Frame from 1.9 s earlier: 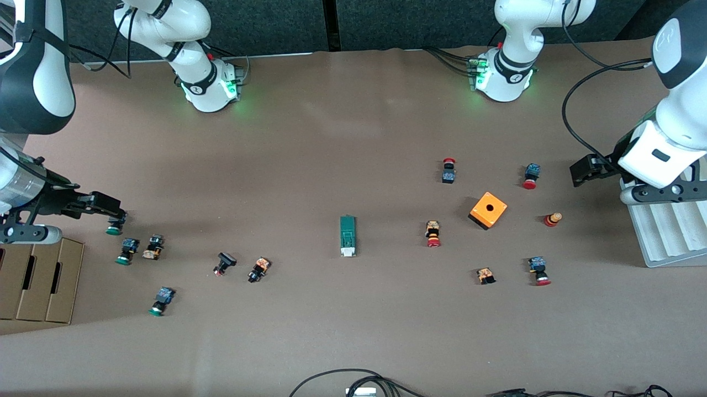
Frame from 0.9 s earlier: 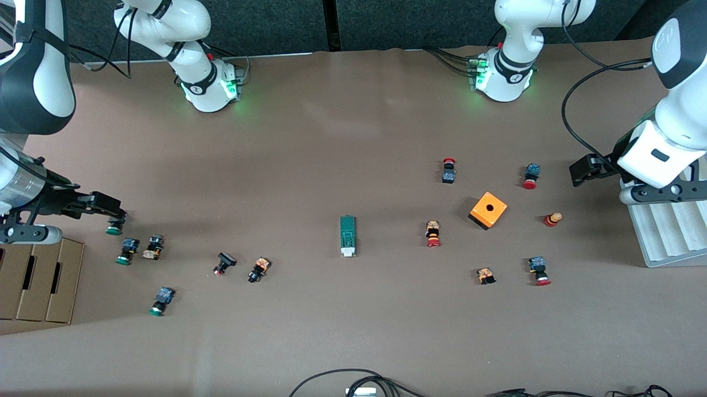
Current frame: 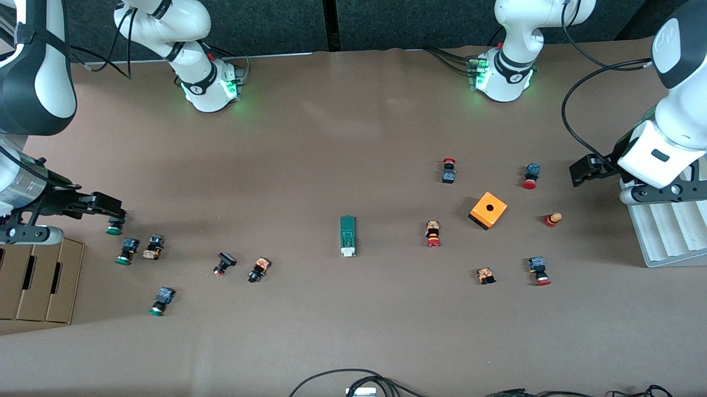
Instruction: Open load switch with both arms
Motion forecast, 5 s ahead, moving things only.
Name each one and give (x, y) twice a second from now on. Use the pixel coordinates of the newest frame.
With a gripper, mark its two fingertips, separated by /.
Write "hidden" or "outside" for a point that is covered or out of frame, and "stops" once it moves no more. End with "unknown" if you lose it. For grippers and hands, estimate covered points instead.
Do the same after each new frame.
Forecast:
robot's left gripper: (576, 184)/(622, 180) (567, 182)/(611, 178) (505, 186)/(546, 179) (457, 196)/(497, 188) (416, 214)/(453, 204) (381, 226)/(415, 215) (348, 232)/(380, 223) (335, 230)/(364, 225) (337, 232)/(365, 229) (336, 231)/(363, 228) (337, 227)/(361, 224)
robot's right gripper: (84, 216)/(122, 216) (84, 216)/(122, 216) (96, 221)/(133, 221) (119, 225)/(155, 223) (121, 230)/(156, 221) (129, 232)/(163, 221) (131, 232)/(164, 221) (133, 234)/(165, 219) (113, 240)/(143, 220) (150, 248)/(176, 223) (187, 253)/(211, 225)

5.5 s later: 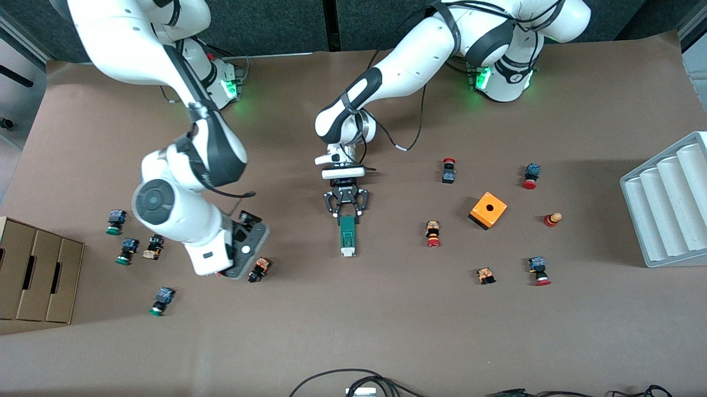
robot's right gripper: (241, 265)/(259, 235) (272, 275)/(284, 243) (317, 274)/(322, 243) (332, 271)/(336, 242) (341, 266)/(344, 239) (345, 262)/(347, 236) (346, 261)/(348, 238) (346, 260)/(348, 238) stops

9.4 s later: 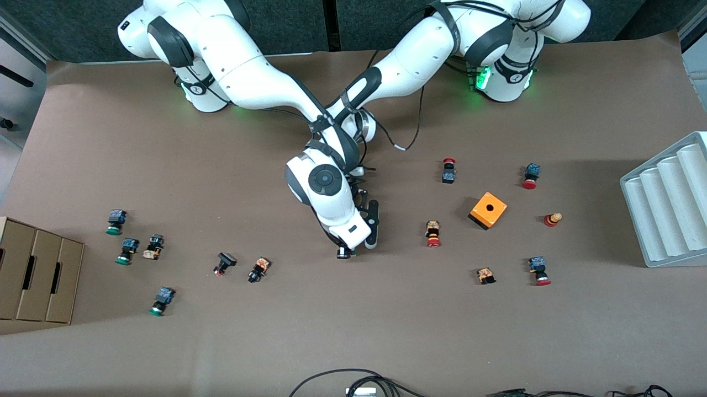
robot's right gripper: (350, 253)/(351, 242) (350, 251)/(351, 240) (350, 250)/(351, 239) (347, 241)/(348, 230) (346, 240)/(348, 229) (347, 237)/(348, 225) (352, 229)/(354, 218) stops

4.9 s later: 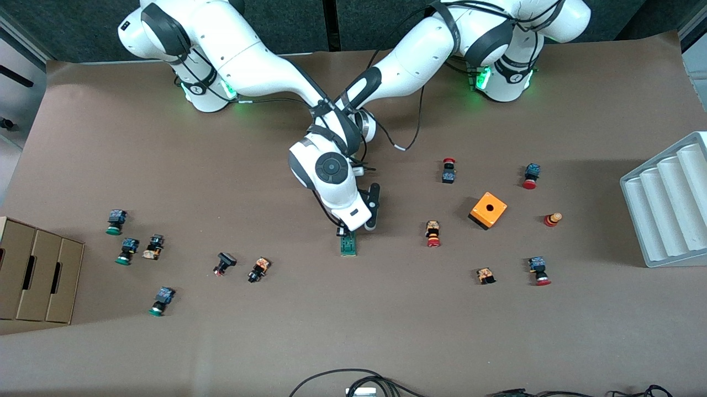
robot's left gripper: (341, 228)/(356, 227) (341, 228)/(356, 227) (341, 229)/(356, 227) (336, 228)/(364, 226) (335, 228)/(363, 225) (339, 219)/(366, 214) (347, 204)/(369, 201) (366, 185)/(383, 187) (384, 172)/(407, 185) (436, 181)/(475, 193) (531, 193)/(578, 198)
robot's right gripper: (348, 229)/(350, 218) (348, 229)/(350, 218) (348, 229)/(350, 218) (347, 228)/(352, 205) (336, 224)/(345, 194) (316, 215)/(338, 188) (236, 219)/(272, 200) (155, 227)/(194, 216) (91, 216)/(131, 213) (63, 209)/(102, 209) (51, 206)/(89, 207)

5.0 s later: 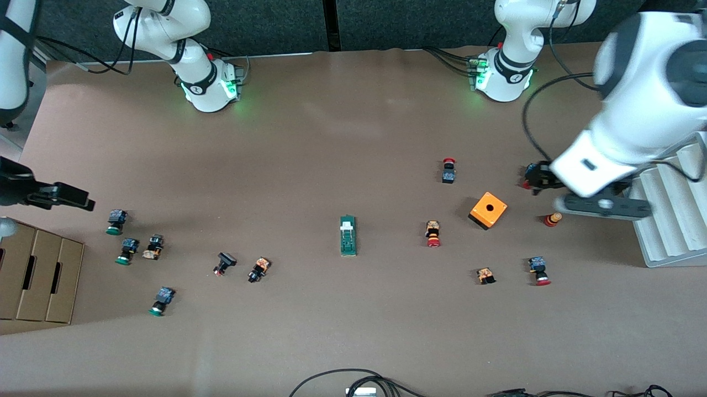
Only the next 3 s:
robot's left gripper: (536, 193)/(583, 197) (585, 184)/(631, 182) (579, 169)/(624, 166) (578, 170)/(623, 168) (576, 172)/(620, 169) (579, 167)/(623, 164) (586, 171)/(632, 167)
robot's right gripper: (53, 206)/(92, 208) (65, 209)/(104, 210) (61, 211)/(99, 214) (63, 212)/(101, 214) (72, 213)/(110, 213) (63, 213)/(103, 214) (56, 212)/(97, 213)

